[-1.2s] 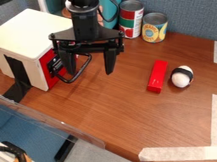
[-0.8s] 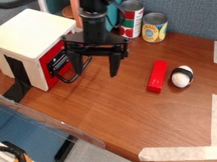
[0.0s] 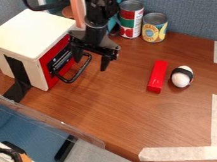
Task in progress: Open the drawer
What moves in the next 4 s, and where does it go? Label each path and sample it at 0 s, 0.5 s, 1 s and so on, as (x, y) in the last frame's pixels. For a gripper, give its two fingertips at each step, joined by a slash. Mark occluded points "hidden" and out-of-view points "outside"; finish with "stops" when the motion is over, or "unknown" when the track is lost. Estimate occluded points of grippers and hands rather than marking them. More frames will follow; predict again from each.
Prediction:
wooden drawer with red front: (41, 54) (42, 54) (47, 55) (56, 58) (66, 63) (72, 66) (74, 68) (76, 70) (78, 72)
black robot gripper: (77, 63)/(102, 71) (74, 68)/(97, 76) (87, 70)/(102, 76) (101, 73)/(111, 78) (114, 77)/(123, 80) (119, 81)/(130, 84) (117, 85)/(135, 88) (115, 89)/(139, 92) (114, 91)/(141, 95)

